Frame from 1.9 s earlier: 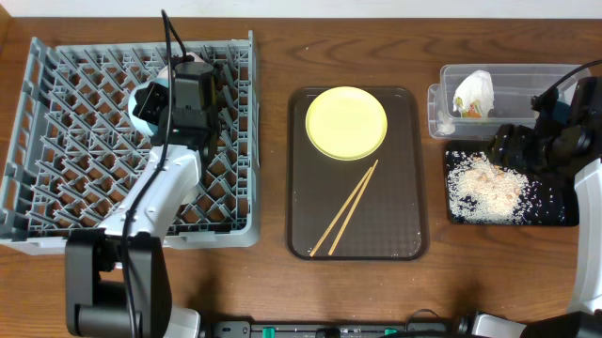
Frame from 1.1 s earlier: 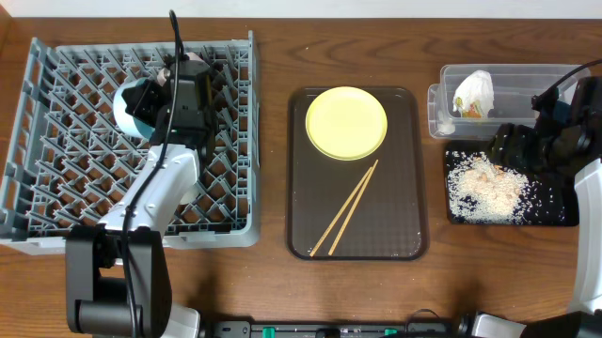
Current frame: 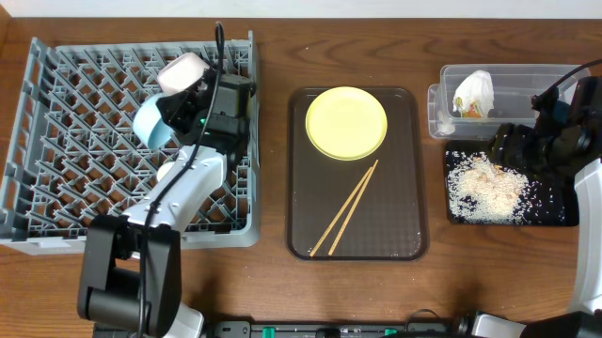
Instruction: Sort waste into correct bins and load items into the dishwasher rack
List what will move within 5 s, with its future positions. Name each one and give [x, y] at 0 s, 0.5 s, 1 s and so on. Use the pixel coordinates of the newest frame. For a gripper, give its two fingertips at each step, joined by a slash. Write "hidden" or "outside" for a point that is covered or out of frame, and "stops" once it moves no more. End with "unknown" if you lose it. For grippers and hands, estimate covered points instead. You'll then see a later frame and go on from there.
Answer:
light blue bowl: [156, 121] [166, 130] [188, 131] [192, 131] [194, 131] [194, 131] [194, 131] [193, 129] [191, 122] stops
pale pink bowl: [182, 74] [182, 74] [182, 74] [182, 74] [182, 74] [182, 74] [182, 74] [181, 73] [174, 68] stops
robot's left gripper: [160, 102]/[165, 107] [156, 102]/[174, 114] [187, 110]/[215, 120] [202, 121]/[222, 128] [231, 145]/[248, 152] [225, 147]/[243, 151] [217, 150]/[235, 153] [216, 146]/[237, 149] [195, 126]/[219, 128] [224, 148]/[241, 151] [229, 205]/[242, 205]

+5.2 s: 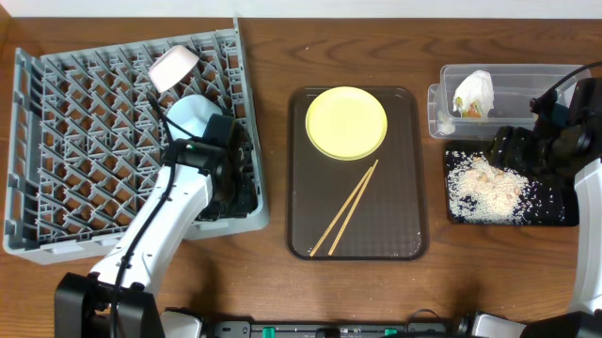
pale pink bowl: [173, 69] [181, 75] [181, 75] [181, 75] [181, 75] [181, 75] [182, 75] [185, 75] stops
robot's left gripper: [228, 213]/[242, 213] [229, 220]/[245, 220] [199, 191]/[218, 189] [116, 220]/[118, 217] [68, 258]/[68, 257] [61, 268]/[61, 267] [57, 249]/[58, 248] [58, 248]/[58, 246] [48, 245]/[53, 223] [114, 187]/[135, 169] [242, 159]/[272, 166]

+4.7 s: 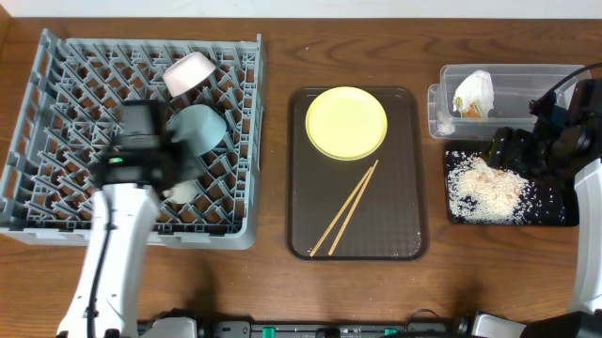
wooden chopstick: [341, 211] [341, 211] [341, 211] [341, 211] [339, 210] [337, 208] [335, 207] [328, 205] [299, 179] [245, 147] hidden
robot's left gripper: [167, 168]/[194, 159] [271, 162]/[300, 174] [307, 192]/[332, 209] [313, 203]/[336, 220] [322, 198]/[345, 216] [328, 201]/[344, 215] [336, 204]/[339, 207] [331, 211]/[332, 211] [309, 175]/[310, 176] [242, 141]/[243, 141] [233, 145]/[253, 148]

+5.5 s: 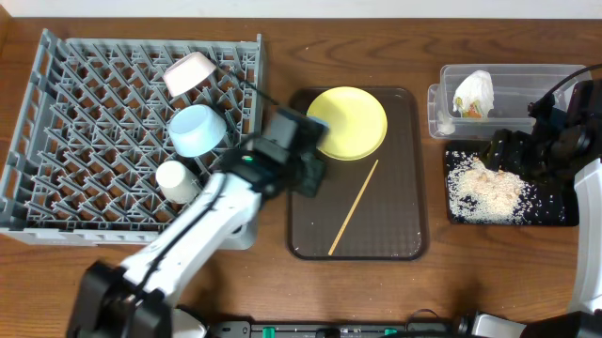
wooden chopstick: [354, 207] [354, 207] [354, 207] [353, 207] [352, 207] [312, 169] [262, 148] [238, 157] [237, 163] stops
robot's left gripper: [305, 165]/[323, 173] [347, 206]/[362, 217] [351, 209]/[357, 213] [350, 209]/[354, 212] [351, 212]/[352, 213] [326, 177]/[328, 178] [239, 136]/[240, 136] [230, 138]/[246, 140] [278, 105]/[296, 110] [295, 84]/[313, 88] [308, 117]/[326, 123]

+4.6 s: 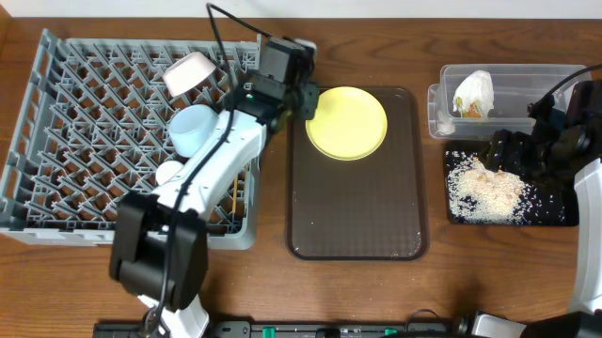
yellow plate: [346, 123] [346, 123] [346, 123] [346, 143] [282, 115] [230, 86] [211, 73] [220, 94] [229, 111] [229, 114] [229, 116]
robot's left gripper: [298, 89]/[316, 94] [307, 119]/[325, 125] [306, 129]/[321, 134] [309, 131]/[310, 131] [268, 102]/[269, 103] [186, 77]/[187, 77] [178, 78]/[179, 78] [192, 92]/[195, 93] [194, 95]/[214, 99] [210, 94]/[245, 96] [212, 152]/[247, 151]
robot's right gripper: [481, 157]/[521, 172] [481, 156]/[521, 171] [481, 157]/[521, 172] [481, 157]/[521, 172] [481, 157]/[521, 172] [481, 157]/[521, 172] [481, 157]/[521, 172] [481, 157]/[521, 172] [482, 154]/[521, 168] [445, 113]/[487, 113] [416, 134]/[460, 133]

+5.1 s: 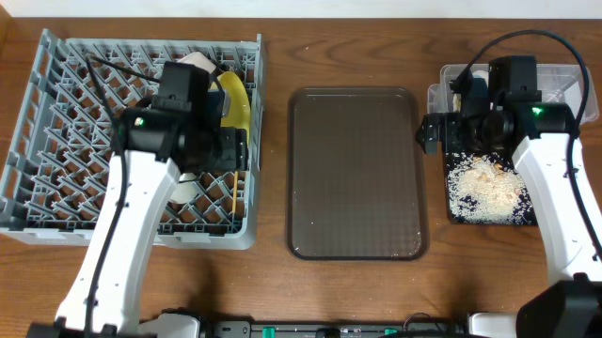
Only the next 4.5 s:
robot's left gripper: [211, 155]/[247, 155] [186, 186]/[231, 191] [179, 197]/[230, 204] [179, 197]/[230, 204] [179, 197]/[230, 204] [179, 197]/[230, 204] [179, 197]/[230, 204] [179, 197]/[230, 204] [173, 190]/[223, 195] [172, 187]/[221, 189]
robot's right gripper: [418, 136]/[462, 137] [431, 168]/[479, 167] [439, 193]/[490, 193] [439, 200]/[489, 201] [448, 188]/[504, 182] [448, 191]/[503, 190] stops

